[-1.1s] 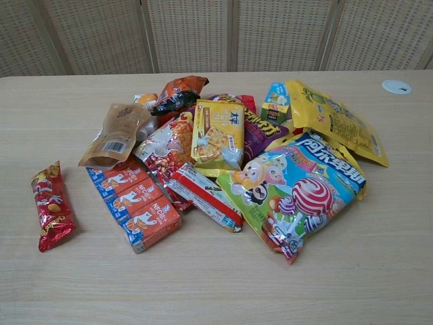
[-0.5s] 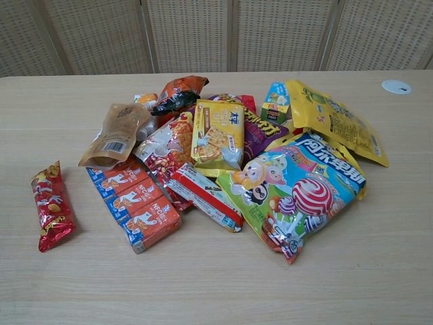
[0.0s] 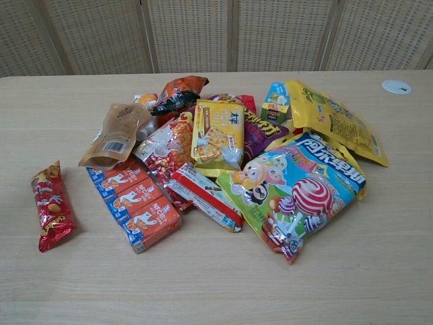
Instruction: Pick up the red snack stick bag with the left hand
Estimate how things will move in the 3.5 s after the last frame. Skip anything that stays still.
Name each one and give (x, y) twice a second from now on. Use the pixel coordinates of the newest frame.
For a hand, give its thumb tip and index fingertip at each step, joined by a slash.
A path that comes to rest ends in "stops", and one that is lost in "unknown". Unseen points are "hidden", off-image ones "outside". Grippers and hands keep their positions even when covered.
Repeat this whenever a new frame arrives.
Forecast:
red snack stick bag: (52, 206) (52, 206) (52, 206) (48, 212) (31, 210) (21, 153) (20, 73) (26, 53)
left robot hand: outside (0, 225)/(42, 172) (1, 233)/(66, 178) (12, 236)/(65, 190) (16, 212)/(31, 188) (6, 154)/(10, 128) (1, 73)/(0, 43) (3, 51)/(0, 22)

